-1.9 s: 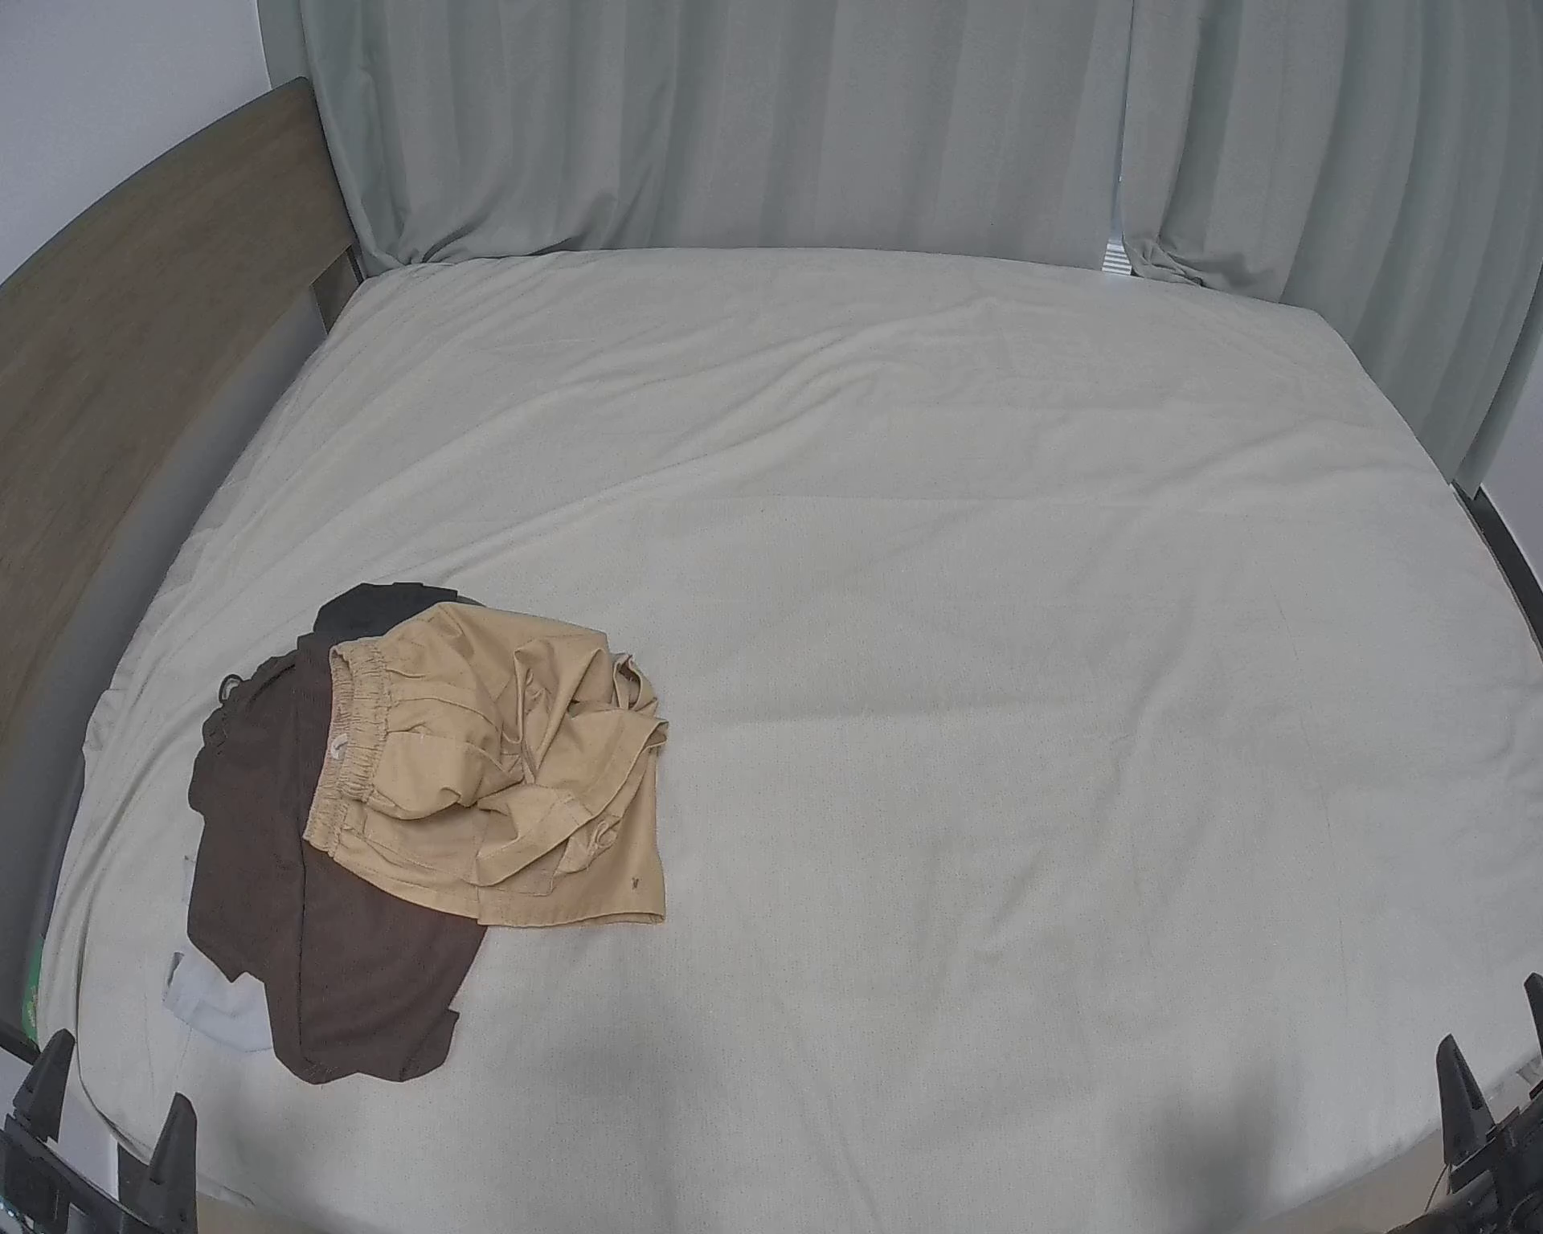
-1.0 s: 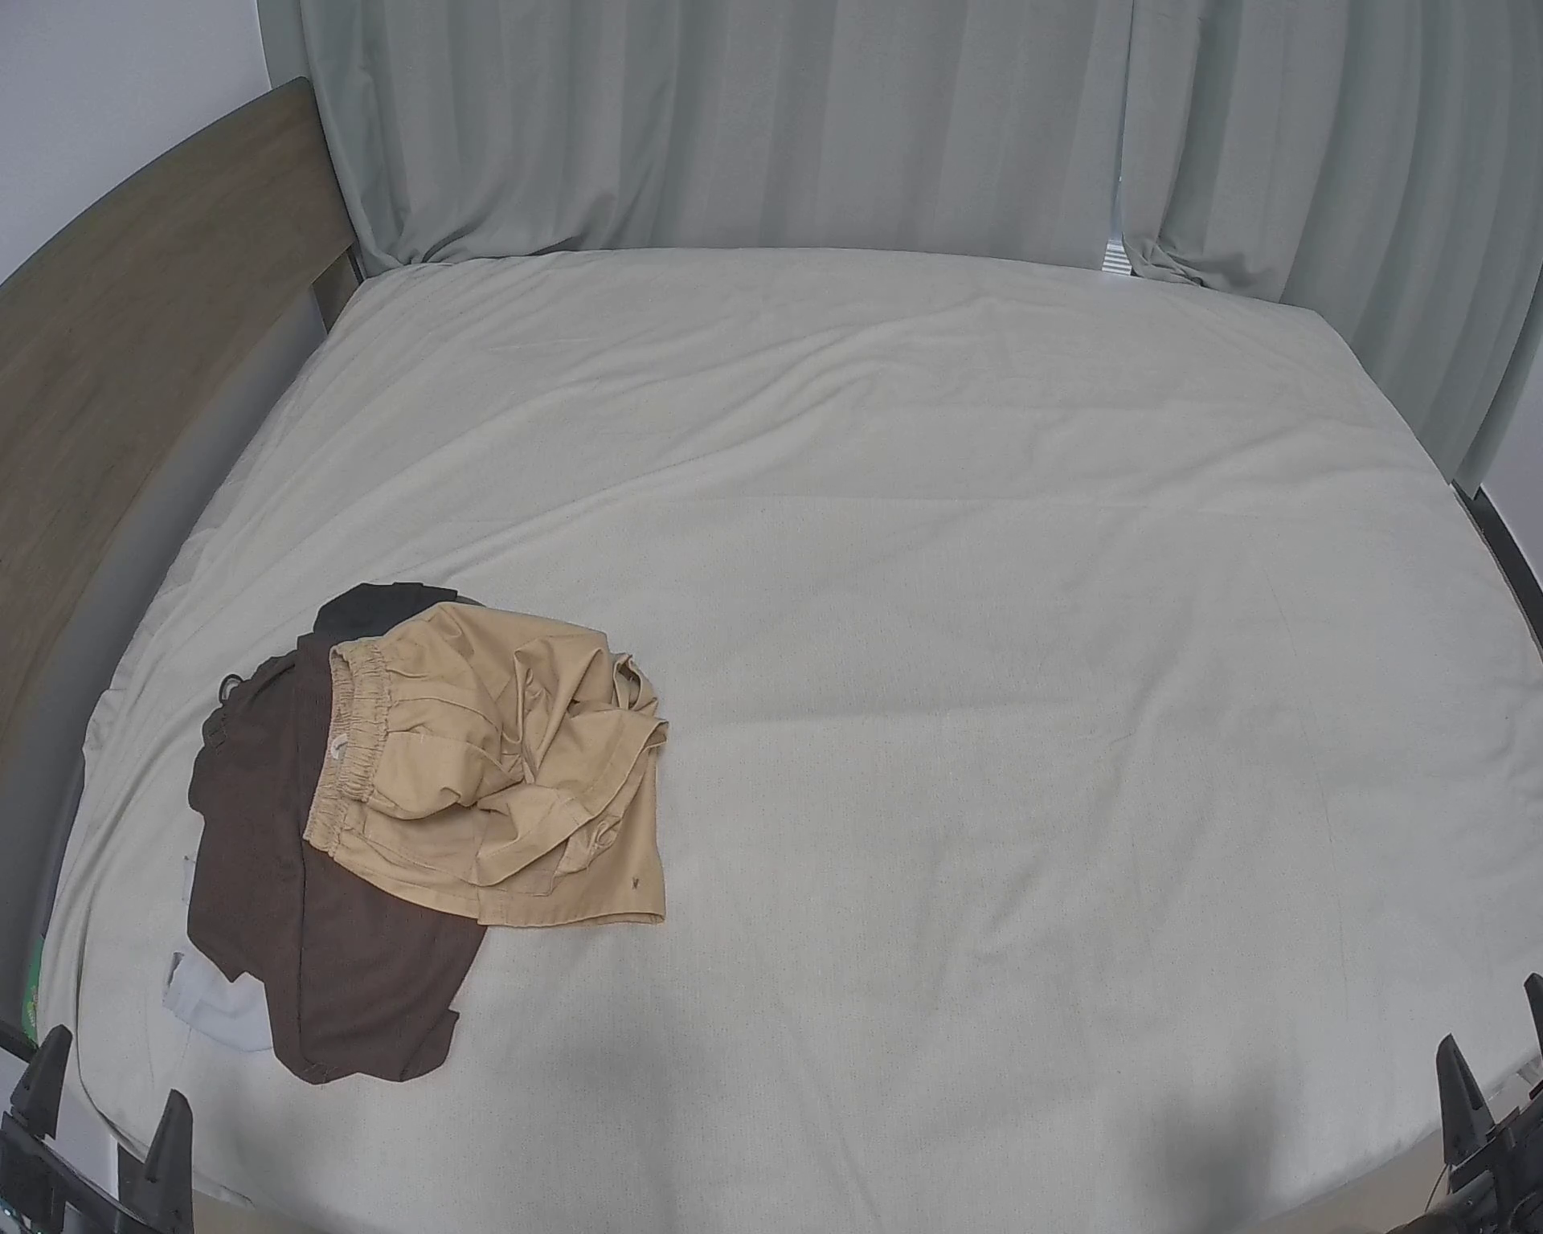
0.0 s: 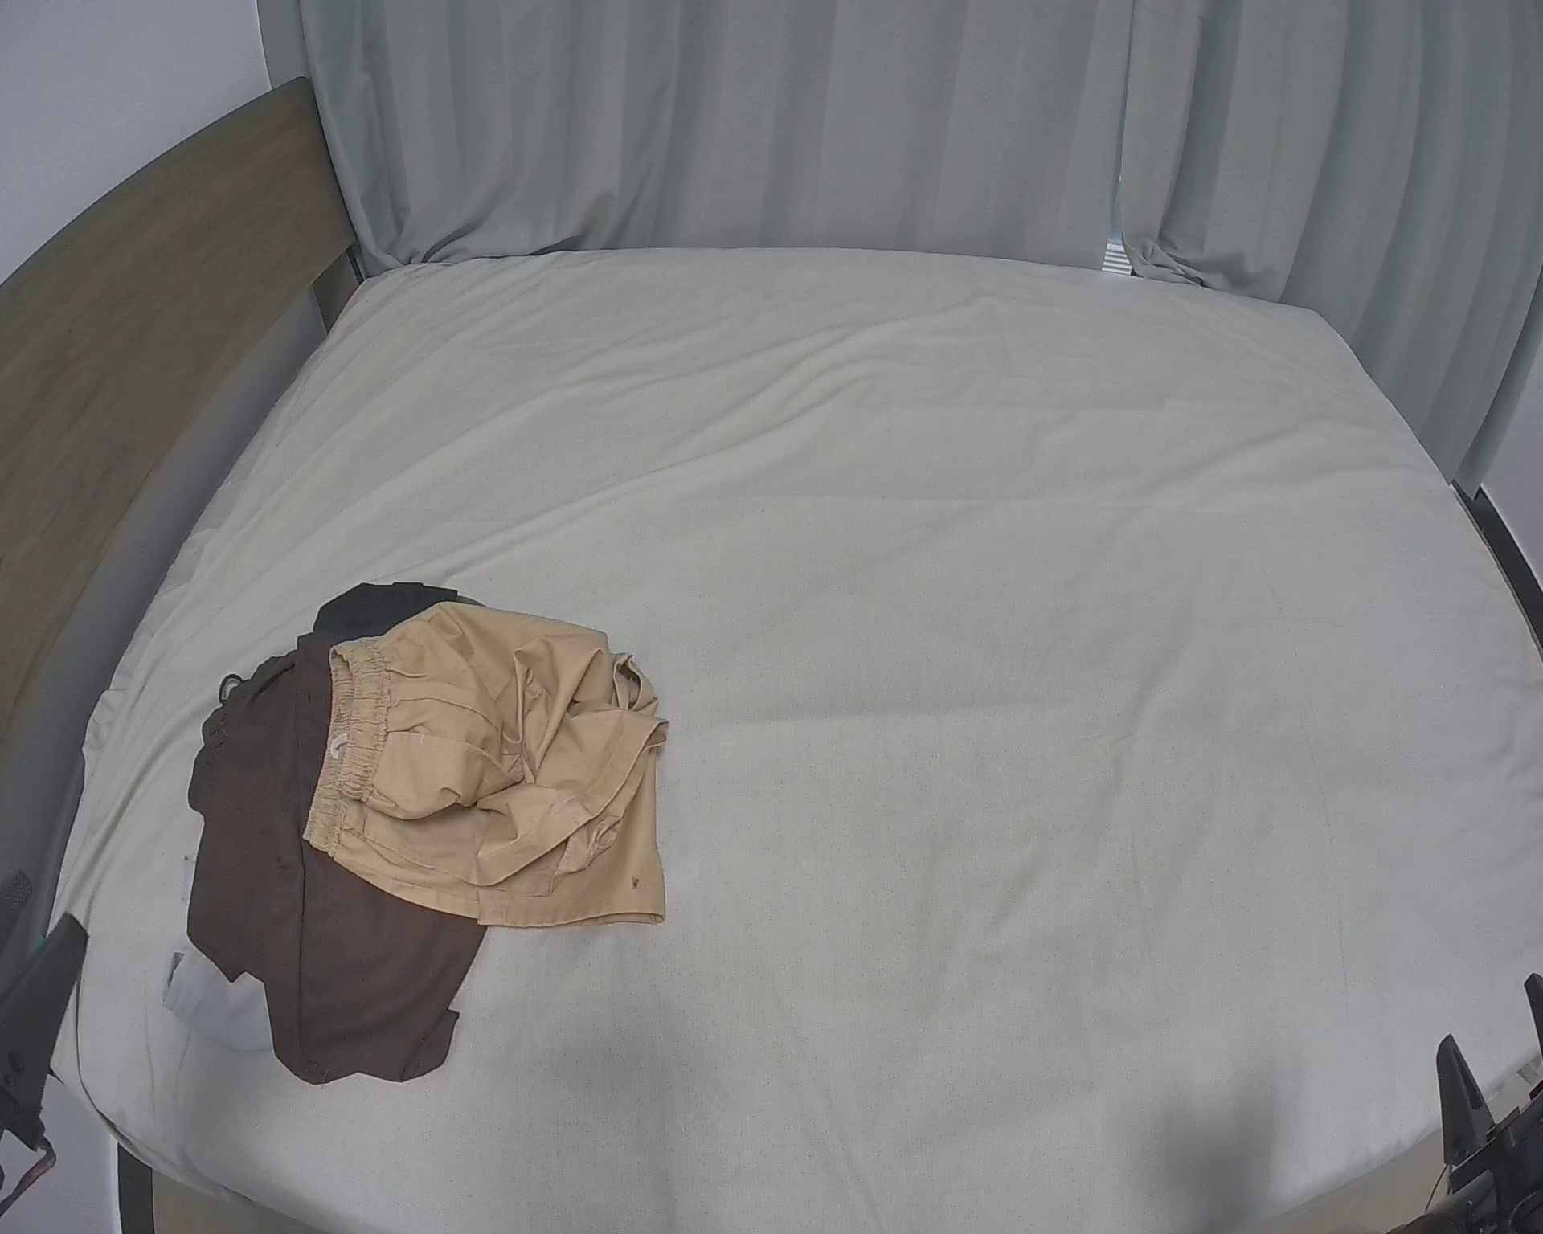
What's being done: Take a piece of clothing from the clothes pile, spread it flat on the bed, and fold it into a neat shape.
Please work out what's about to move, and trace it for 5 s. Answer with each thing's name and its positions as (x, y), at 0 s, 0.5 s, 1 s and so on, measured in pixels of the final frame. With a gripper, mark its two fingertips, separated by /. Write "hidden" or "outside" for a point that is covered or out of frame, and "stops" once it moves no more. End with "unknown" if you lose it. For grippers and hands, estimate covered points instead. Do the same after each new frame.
robot's left gripper: (22, 874)/(69, 921) (101, 829)/(152, 860) (154, 763)/(207, 765) (192, 734)/(243, 713) (223, 721)/(270, 694) (251, 715)/(295, 684) (292, 719)/(341, 695) (320, 717)/(373, 698) (352, 717)/(406, 703) (394, 720)/(450, 710) (420, 720)/(426, 719)

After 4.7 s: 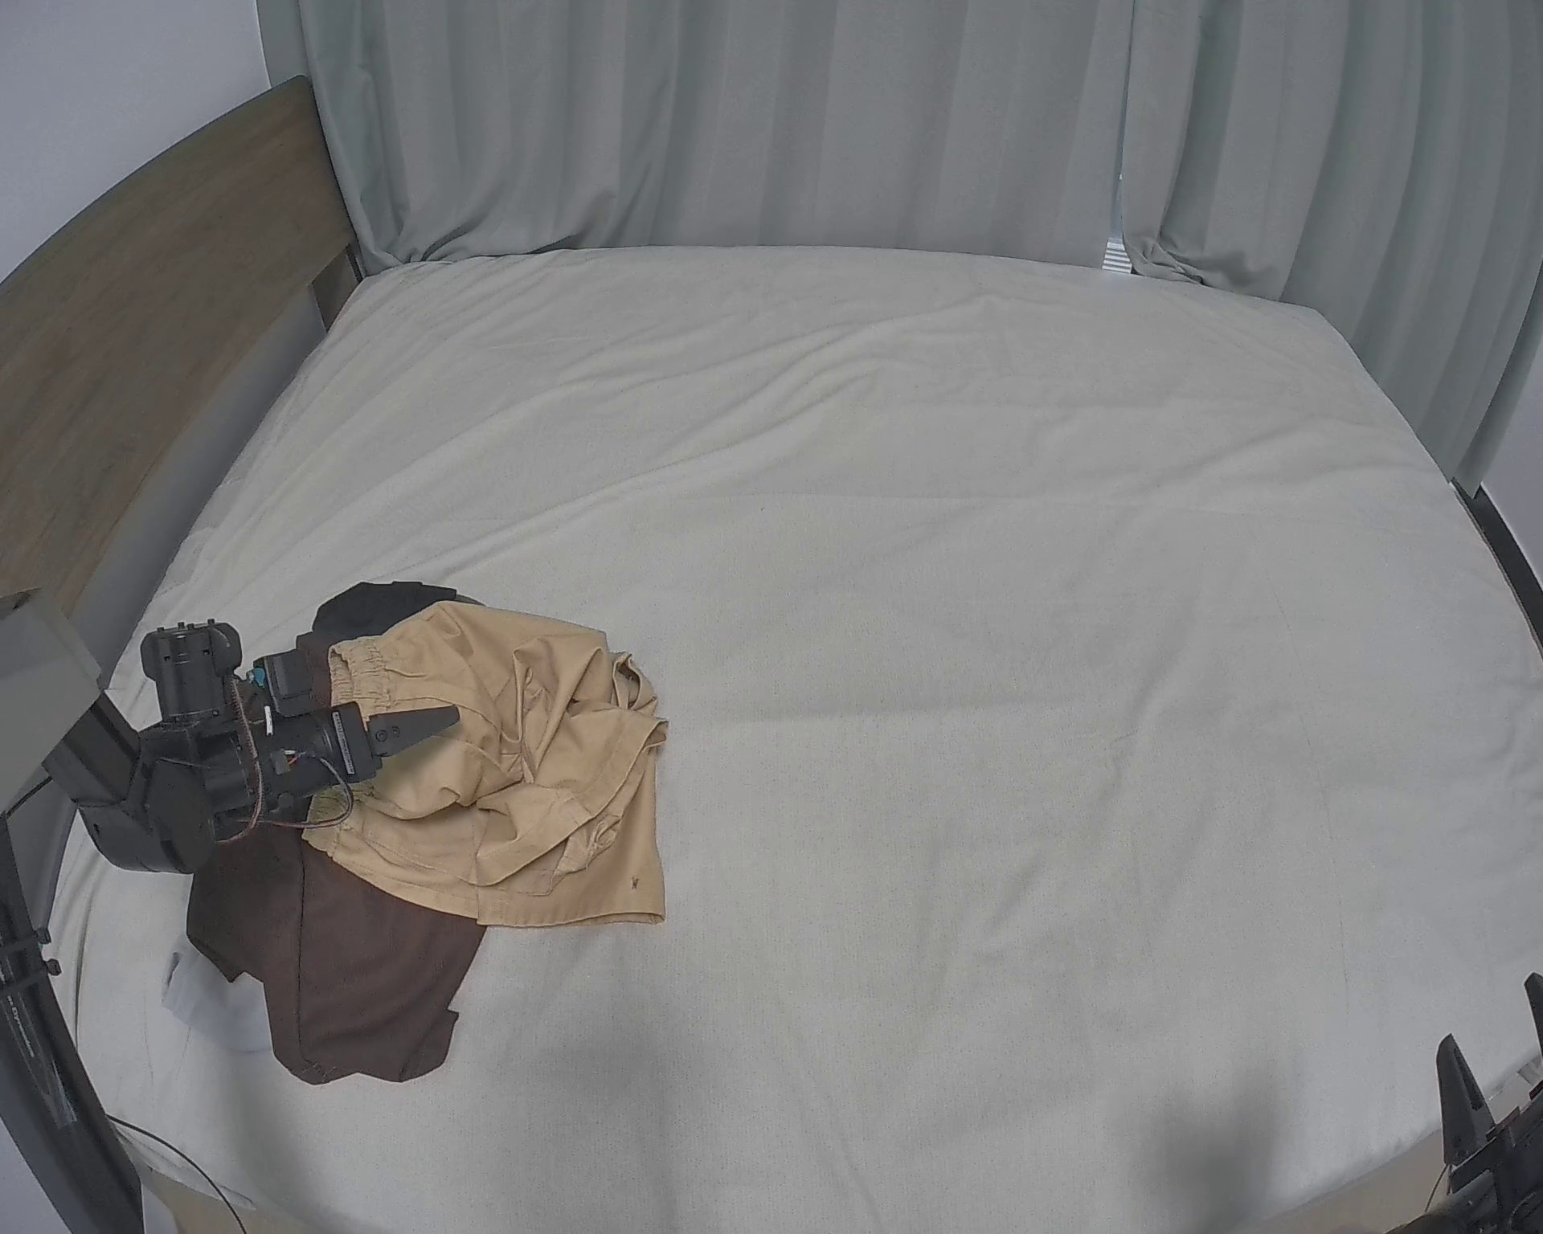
tan drawstring shorts: (494, 766) (496, 764) (498, 762) (501, 762) (506, 762) (518, 750) (540, 738) (596, 750) (710, 758) (846, 774) (975, 798)
robot's left gripper: (396, 722)/(451, 712) (422, 720)/(425, 719) (403, 670)/(405, 668) (410, 678)/(412, 677) (416, 620)/(419, 616) (454, 536)/(456, 529) (508, 502)/(508, 494) (626, 514)/(628, 505) (758, 496)/(761, 486) (940, 496)/(945, 487) (1133, 559)/(1139, 551)

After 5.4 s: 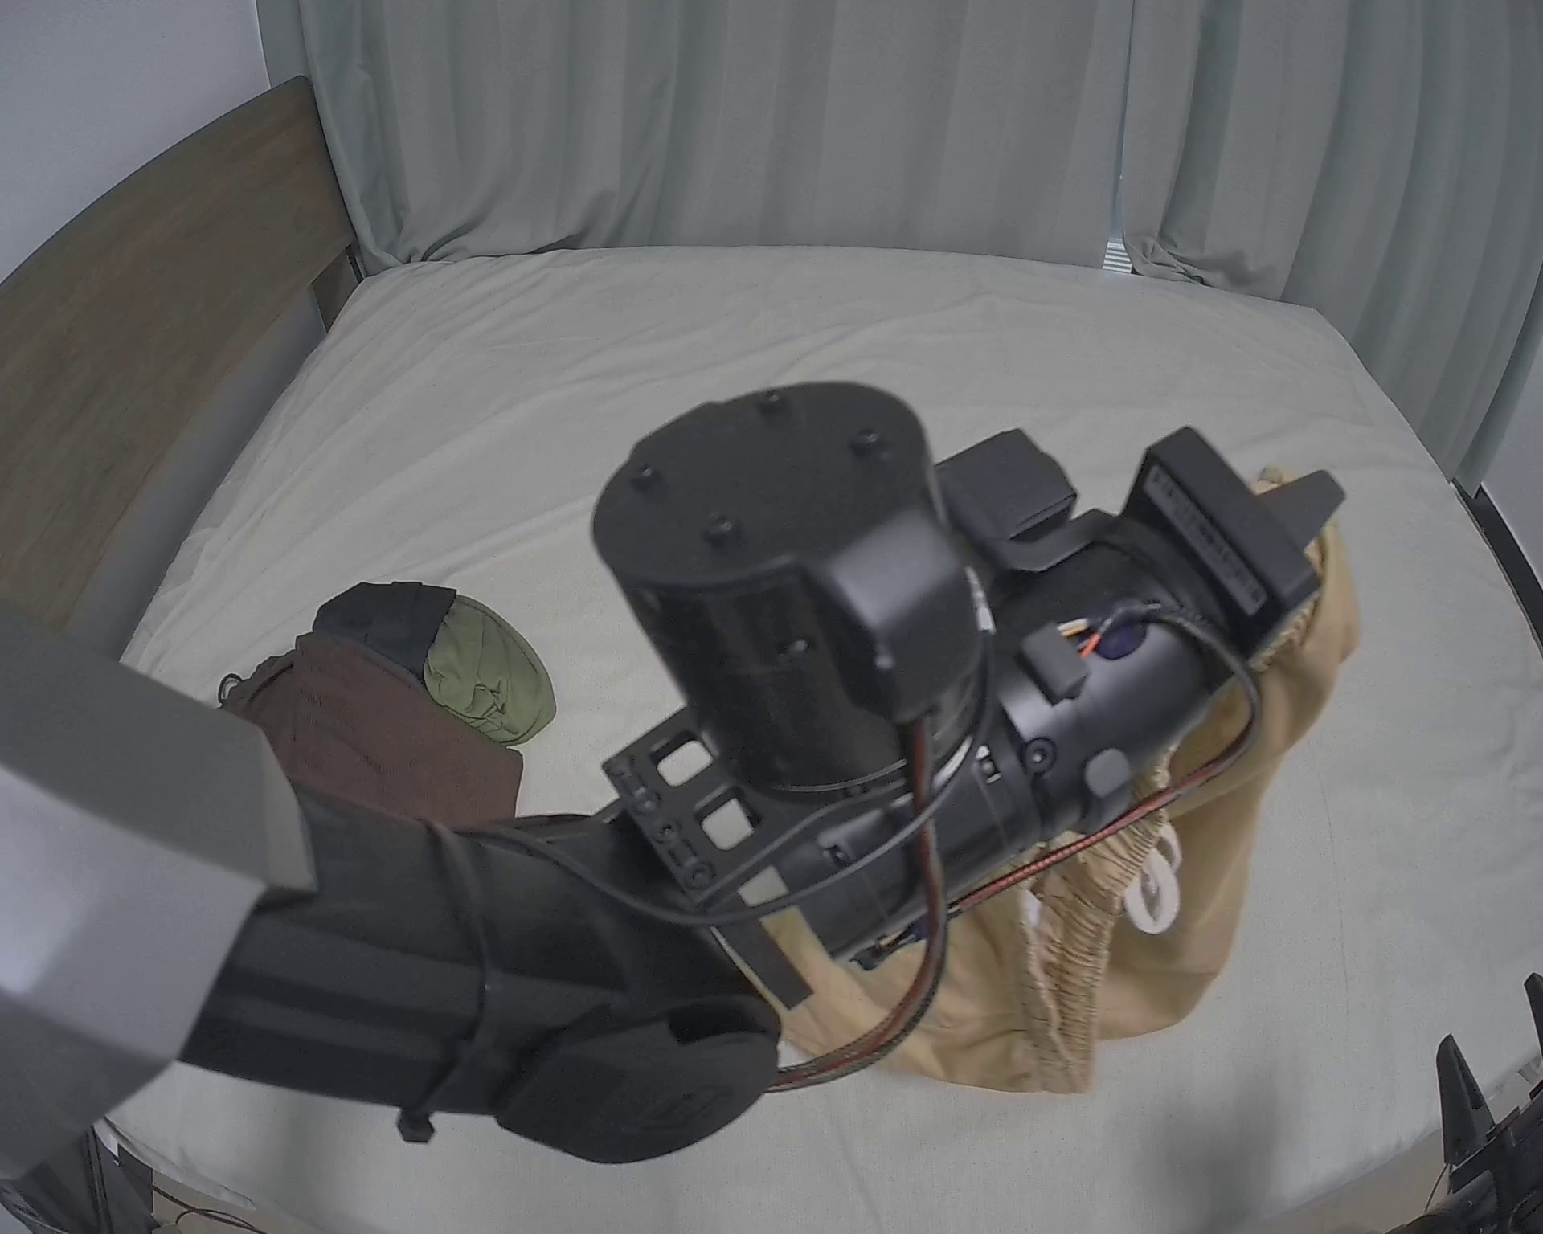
tan drawstring shorts: (1078, 817) (1167, 771) (926, 817) (876, 839) (847, 869) (834, 883) (822, 884) (817, 892) stops
robot's left gripper: (1326, 489)/(1333, 479) (1313, 336)/(1318, 322) (945, 461)/(947, 449) (725, 543)/(725, 534) (693, 651)/(695, 646) (613, 667)/(615, 664) (585, 678)/(588, 677) (576, 701)/(579, 701) (586, 720)/(589, 721) stops
robot's right gripper: (1454, 1030)/(1533, 973) (1454, 1031)/(1533, 973) (1454, 1030)/(1533, 973) (1454, 1030)/(1534, 973) (1454, 1030)/(1534, 973) (1454, 1030)/(1534, 973) (1453, 1031)/(1534, 973) (1454, 1030)/(1534, 973) (1454, 1030)/(1534, 972) (1480, 1005)/outside (1513, 966)/outside

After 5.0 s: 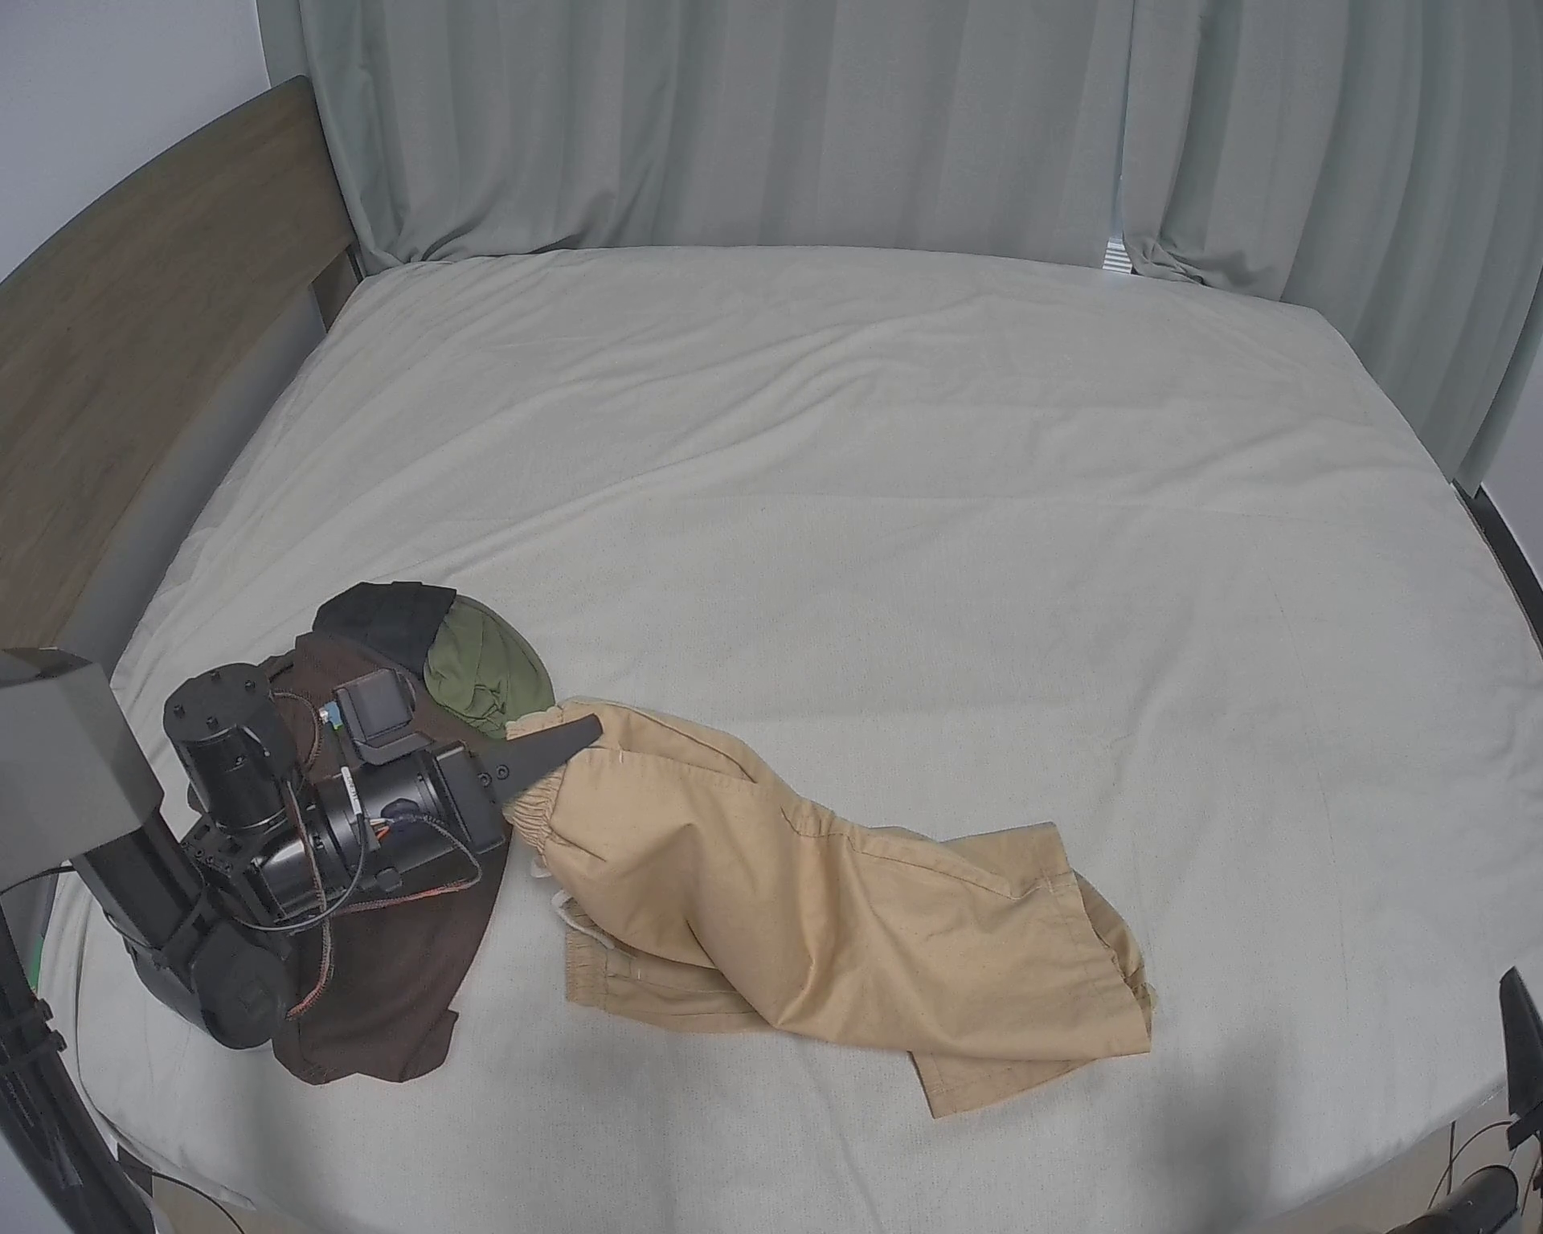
robot's right gripper: (1513, 966)/outside outside (1497, 769)/(1512, 759) (1464, 707)/(1458, 687) (1400, 611)/(1395, 607) (1274, 632)/(1287, 648) (1201, 670)/(1234, 694) (1145, 719)/(1189, 742) (1109, 772)/(1160, 794) (1081, 805)/(1133, 829) (1059, 835)/(1112, 861)

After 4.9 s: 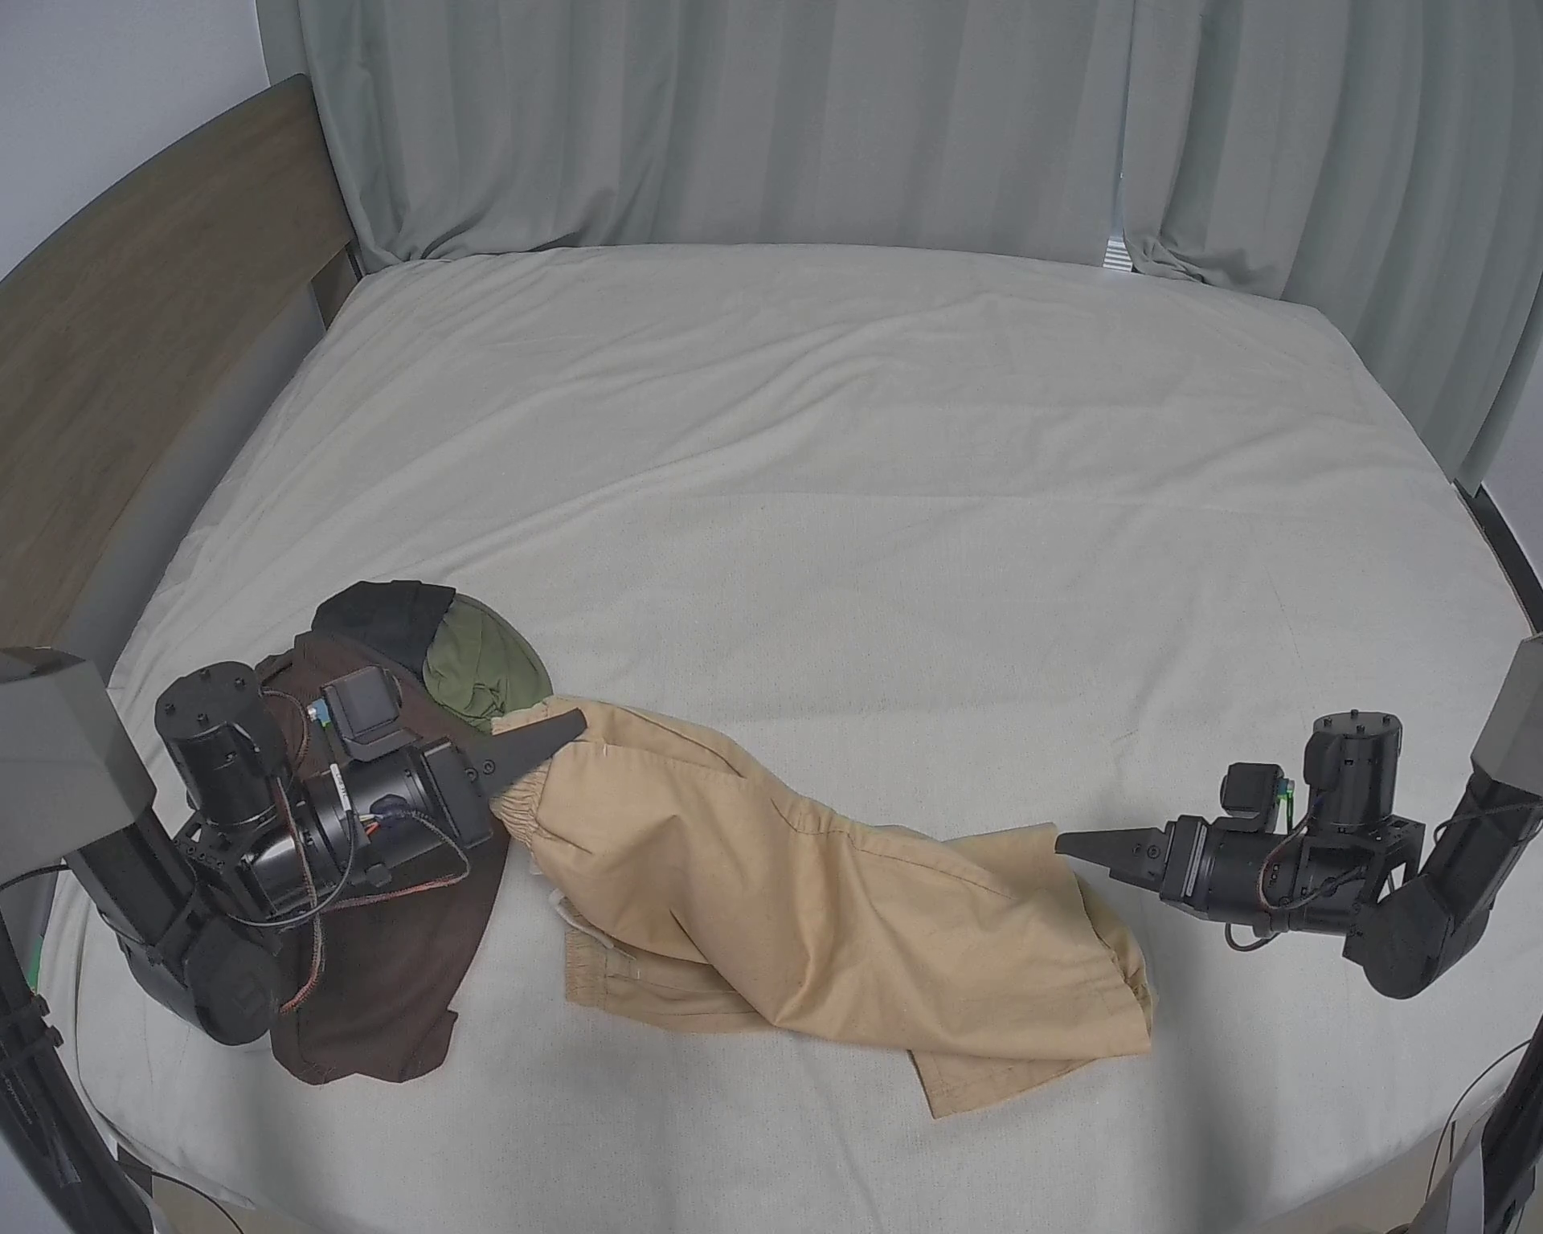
robot's left gripper: (574, 718)/(577, 718) (575, 719)/(579, 719) (575, 720)/(579, 720) (575, 719)/(579, 720) (575, 718)/(579, 719) (565, 690)/(569, 690) (544, 661)/(548, 661) (546, 671)/(549, 671) stops
robot's right gripper: (1062, 837)/(1116, 862) (1054, 845)/(1104, 873) (1047, 853)/(1097, 882) (1039, 870)/(1090, 899) (1015, 874)/(1062, 898) (1046, 862)/(1048, 863) (1104, 862)/(1104, 863) (1061, 976)/(1062, 976) (1035, 990)/(1057, 974) (1025, 920)/(1057, 923) (1016, 887)/(1050, 907)

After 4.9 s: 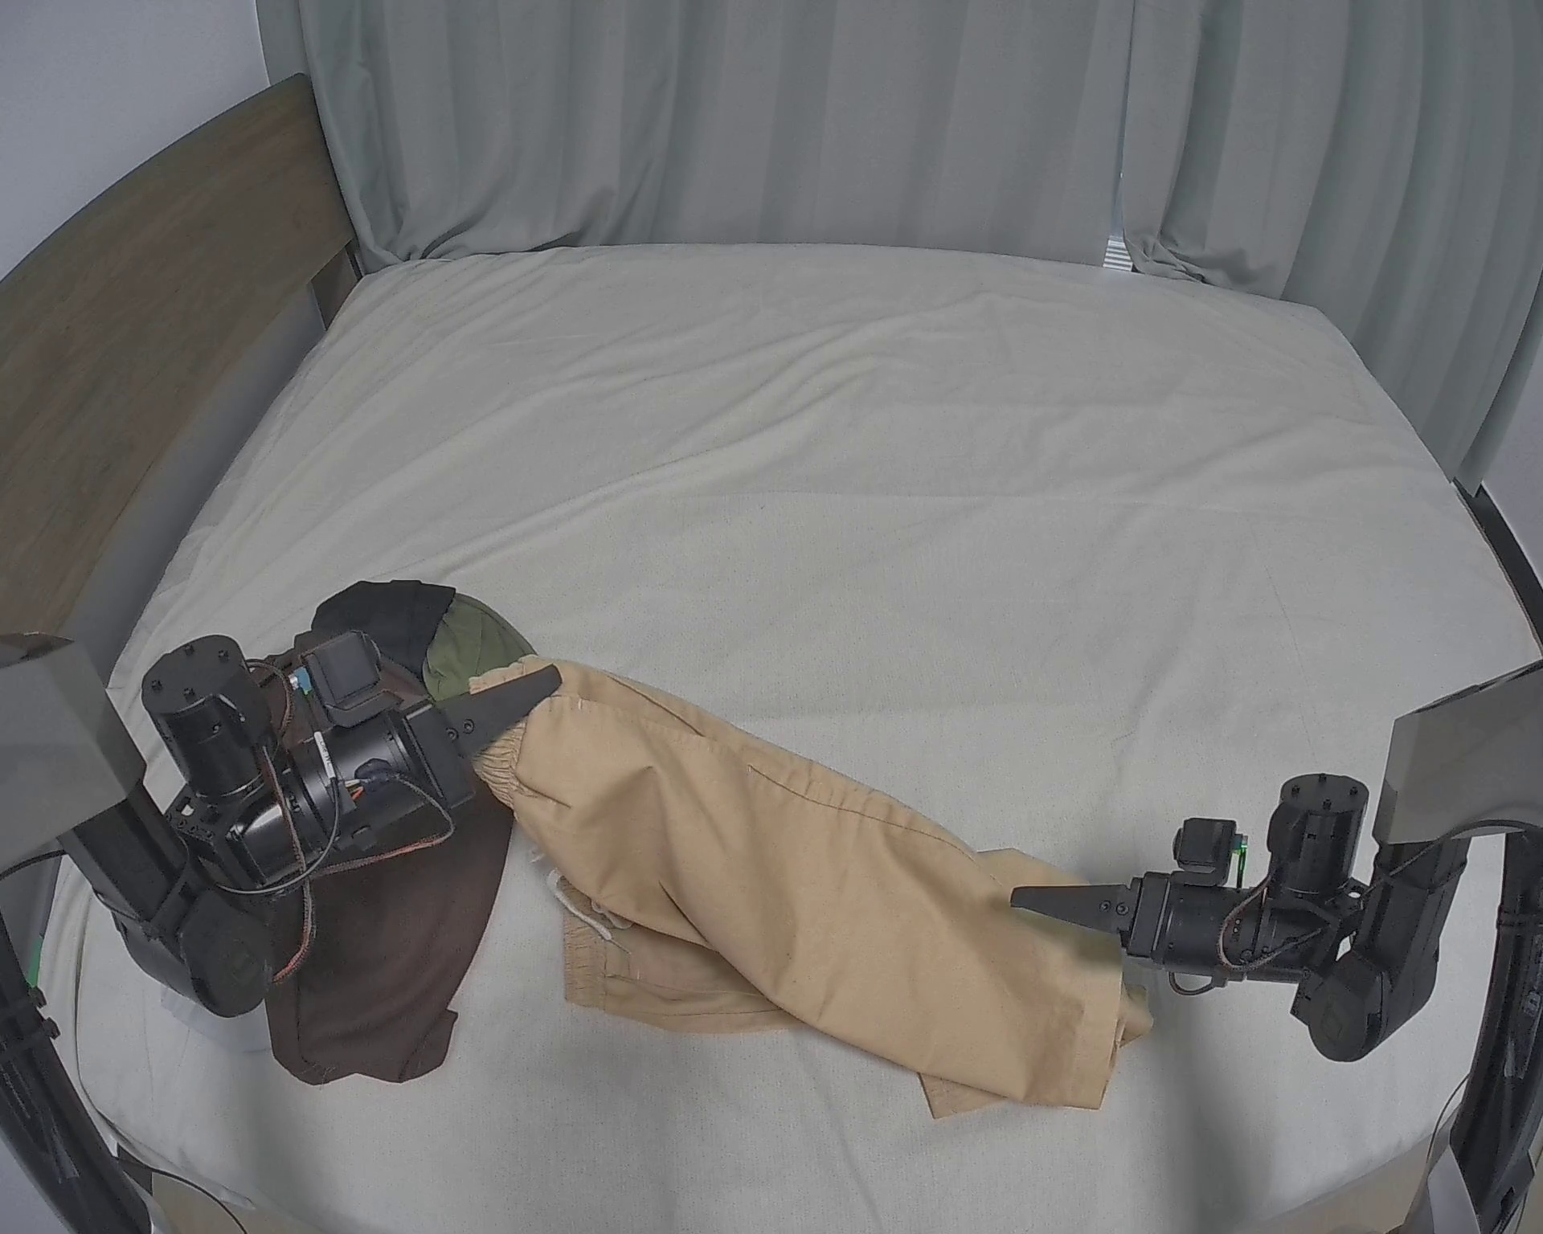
tan drawstring shorts: (798, 887) (798, 885) (810, 877) (813, 865) (815, 845) (817, 817) (821, 796) (823, 780) (826, 768) stops
robot's left gripper: (549, 674)/(552, 674) (548, 673)/(551, 673) (547, 668)/(551, 668) (542, 649)/(545, 650) (516, 625)/(519, 625) (490, 586)/(493, 586) (478, 567)/(481, 567) stops
robot's right gripper: (1017, 892)/(1052, 911) (1024, 874)/(1038, 884) (1057, 799)/(1058, 800) (1080, 754)/(1081, 756) (1092, 733)/(1092, 735) (1115, 657)/(1116, 659) (1137, 609)/(1137, 611) (1154, 575)/(1154, 577) (1171, 556)/(1171, 558) stops

